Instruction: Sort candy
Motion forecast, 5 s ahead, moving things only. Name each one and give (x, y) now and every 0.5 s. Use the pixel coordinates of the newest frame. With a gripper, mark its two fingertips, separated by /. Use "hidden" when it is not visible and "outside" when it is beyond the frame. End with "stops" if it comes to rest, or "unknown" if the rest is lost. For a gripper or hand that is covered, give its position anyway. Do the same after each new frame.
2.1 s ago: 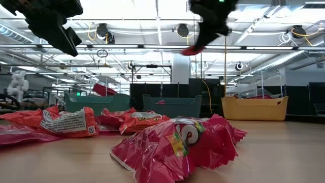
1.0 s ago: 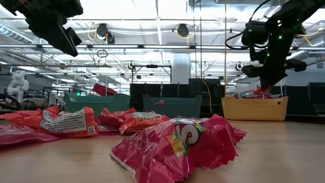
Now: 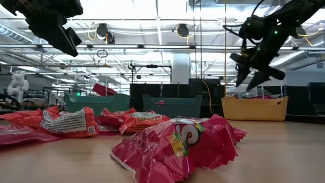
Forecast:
flat pink candy packet: (104, 127) (104, 127) (104, 127) (104, 127) (104, 127) (104, 127) (108, 125) (114, 124) (107, 99) (97, 68) (99, 70)
robot's left gripper: (75, 56)/(71, 52) (81, 50)/(78, 46) (85, 47)/(81, 44) (85, 51)/(80, 44) (91, 53)/(84, 44) (87, 71)/(76, 66) (95, 109)/(80, 109) (90, 142)/(78, 147) (98, 108)/(96, 108) (97, 57)/(97, 56) (92, 70)/(93, 70)
robot's right gripper: (237, 87)/(247, 90) (228, 82)/(237, 87) (231, 83)/(241, 89) (230, 81)/(240, 88) (248, 90)/(258, 95) (251, 89)/(261, 94) (255, 88)/(263, 93) (256, 88)/(262, 93) (256, 88)/(262, 92) (251, 85)/(257, 90) (244, 81)/(250, 87)

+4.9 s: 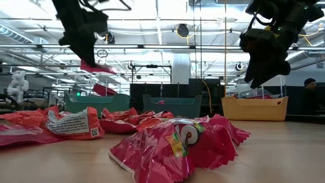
flat pink candy packet: (96, 68) (104, 76) hidden hidden hidden hidden hidden hidden hidden hidden hidden
flat pink candy packet: (23, 135) (23, 135) (23, 135) (23, 135) (23, 135) (23, 135) (23, 135) (23, 135) (23, 138) (26, 135) (18, 129)
orange packet with white label: (74, 125) (74, 125) (74, 125) (74, 125) (74, 125) (74, 125) (74, 125) (74, 125) (75, 125) (82, 123) (79, 125)
robot's left gripper: (92, 67)/(93, 67) (102, 76)/(104, 77) (99, 83)/(102, 84) (98, 84)/(101, 84) (96, 84)/(102, 85) (102, 78)/(110, 75) (59, 68)/(72, 60) outside outside outside outside
robot's right gripper: (246, 82)/(252, 88) (237, 78)/(244, 84) (234, 76)/(241, 82) (233, 75)/(241, 82) (233, 75)/(241, 82) (233, 75)/(241, 82) (233, 75)/(241, 82) (234, 75)/(241, 82) (236, 74)/(243, 81) stops

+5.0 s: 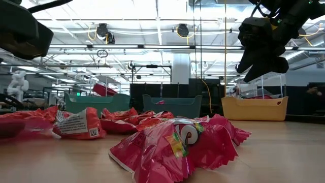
flat pink candy packet: (18, 129) (23, 70) (70, 45) (83, 72) (94, 93) hidden hidden hidden hidden hidden hidden
robot's left gripper: outside outside (64, 36)/(64, 36) (89, 62)/(89, 62) (91, 89)/(91, 89) (86, 90)/(89, 90) (93, 86)/(97, 85) (106, 76)/(109, 75) (105, 77)/(109, 75) (99, 79)/(106, 76) (79, 90)/(88, 89)
robot's right gripper: (238, 73)/(244, 81) (238, 73)/(244, 81) (234, 72)/(241, 79) (226, 67)/(234, 74) stops

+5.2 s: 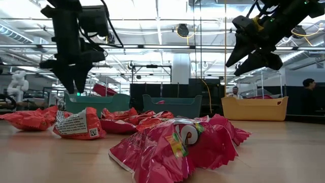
small crimson wrapped candy: hidden hidden (67, 115) (110, 79) (153, 75) hidden hidden hidden hidden hidden hidden
robot's left gripper: (72, 93)/(81, 93) (60, 110)/(70, 110) (60, 119)/(62, 119) (109, 77)/(110, 77) (155, 74)/(155, 74) (163, 86)/(166, 84) (157, 85)/(160, 83) (158, 85)/(162, 82) (149, 85)/(153, 81) (140, 74)/(141, 68) (91, 67)/(89, 58)
robot's right gripper: (227, 67)/(235, 74) (227, 67)/(235, 74) (226, 66)/(234, 74) (225, 65)/(233, 73) (224, 64)/(232, 73) (224, 64)/(233, 73) (224, 64)/(233, 73) (225, 64)/(233, 73) (225, 65)/(232, 72) (215, 49)/(218, 57) (194, 52)/(195, 60)

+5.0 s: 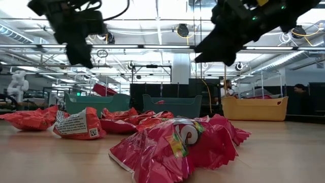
red and white wrapped candy: hidden hidden hidden hidden (134, 90) (175, 85) (216, 80) (241, 77) hidden hidden hidden
robot's left gripper: (91, 67)/(89, 58) (77, 77)/(73, 69) (68, 81)/(61, 73) (69, 79)/(60, 72) (72, 79)/(64, 73) (74, 78)/(67, 71) (77, 76)/(70, 68) (84, 70)/(77, 61) stops
robot's right gripper: (194, 52)/(195, 60) (151, 80)/(156, 84) (112, 96)/(121, 97) (119, 122)/(123, 119) (126, 91)/(126, 91) (154, 61)/(154, 61) (211, 61)/(211, 61) (240, 81)/(241, 81) (248, 87)/(253, 87) (244, 80)/(251, 81) (244, 74)/(253, 75)

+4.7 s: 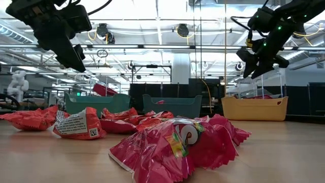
red mini candy bar: hidden hidden hidden hidden hidden hidden hidden hidden (172, 65) (224, 70) hidden
robot's right gripper: (244, 77)/(252, 78) (242, 72)/(253, 74) (230, 66)/(239, 72) (210, 57)/(214, 65) (183, 67)/(188, 75) (163, 80)/(171, 87) (143, 106)/(155, 108) (152, 123)/(157, 122) (166, 73)/(167, 73) (222, 67)/(223, 67) (250, 83)/(254, 82)

